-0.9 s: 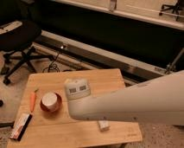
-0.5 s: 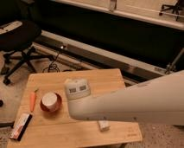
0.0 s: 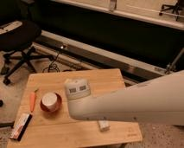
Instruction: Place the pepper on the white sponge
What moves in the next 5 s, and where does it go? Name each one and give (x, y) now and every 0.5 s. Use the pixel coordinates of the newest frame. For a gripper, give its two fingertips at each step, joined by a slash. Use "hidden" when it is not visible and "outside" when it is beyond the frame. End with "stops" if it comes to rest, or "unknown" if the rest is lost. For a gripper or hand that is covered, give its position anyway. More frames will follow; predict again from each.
robot's right gripper: (84, 96)/(64, 83) (84, 96)/(64, 83) (84, 96)/(64, 83) (84, 96)/(64, 83) (84, 85)/(62, 71) (90, 46)/(64, 32) (68, 29)/(38, 19) (46, 33)/(15, 29) (41, 48)/(13, 47) (41, 61)/(16, 61) (38, 72)/(15, 73)

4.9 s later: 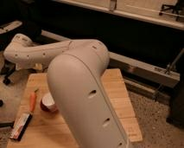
orange toy carrot: (33, 101) (33, 101) (33, 101) (33, 101) hidden hidden hidden hidden (68, 67) (74, 80) (75, 88)
robot's right gripper: (38, 70)/(15, 70) (39, 80)/(17, 82) (40, 87)/(19, 90) (38, 94)/(17, 98) (34, 97)/(24, 99) (32, 98)/(31, 98) (29, 78)/(28, 78) (48, 54)/(47, 54) (67, 63)/(66, 62) (76, 76)/(75, 75) (75, 82)/(74, 82)

